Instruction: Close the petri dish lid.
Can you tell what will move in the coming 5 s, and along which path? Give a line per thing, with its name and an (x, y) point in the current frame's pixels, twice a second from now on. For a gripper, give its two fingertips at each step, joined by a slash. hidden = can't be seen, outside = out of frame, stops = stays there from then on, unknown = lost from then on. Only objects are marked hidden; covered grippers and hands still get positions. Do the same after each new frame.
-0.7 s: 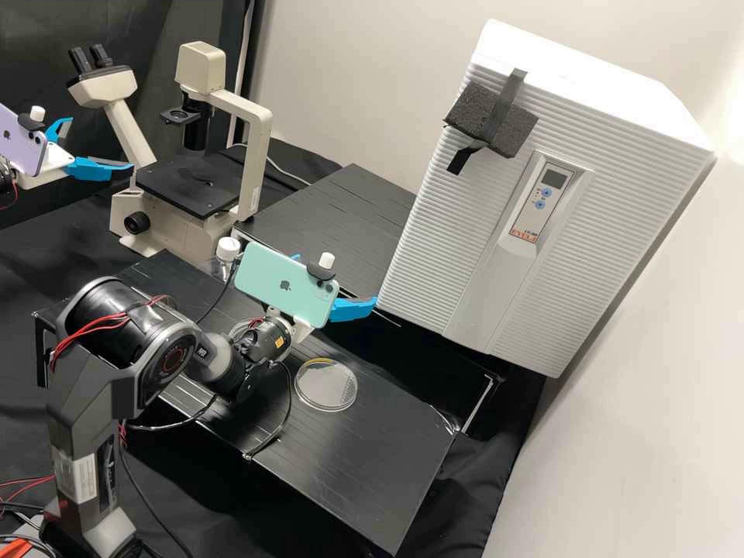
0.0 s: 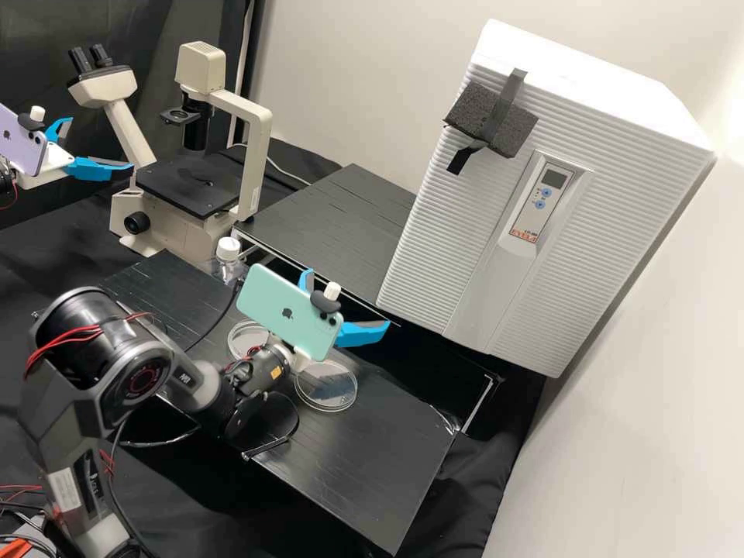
robot's right gripper: (385, 328)/(315, 278) (381, 374)/(313, 318) (381, 393)/(314, 333) (383, 422)/(317, 355) (376, 417)/(308, 354) (378, 424)/(310, 362) (377, 421)/(307, 361) (374, 416)/(302, 360) (363, 401)/(315, 365) stops

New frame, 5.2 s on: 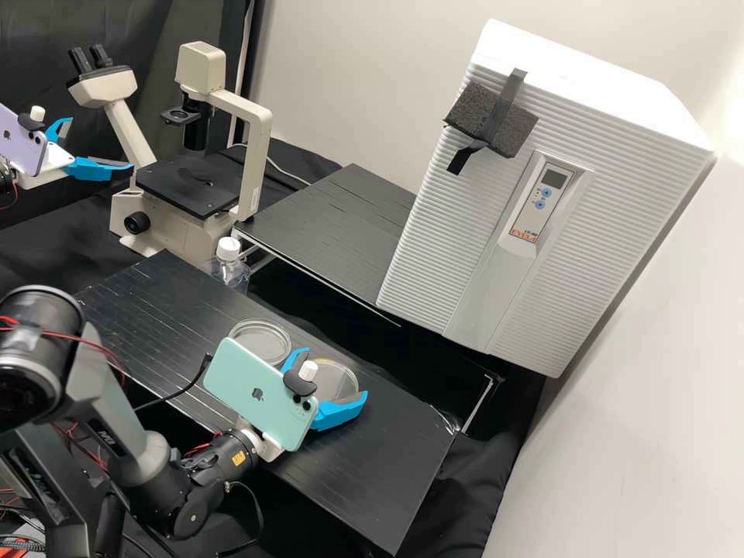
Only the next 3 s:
clear petri dish lid: (328, 384) (299, 323) (249, 299) (249, 313) (271, 332) (260, 325) (260, 335)
robot's right gripper: (360, 399)/(312, 361) (333, 340)/(277, 308) (285, 301)/(222, 285) (282, 306)/(221, 296) (306, 330)/(246, 317) (295, 325)/(234, 311) (290, 334)/(229, 321)

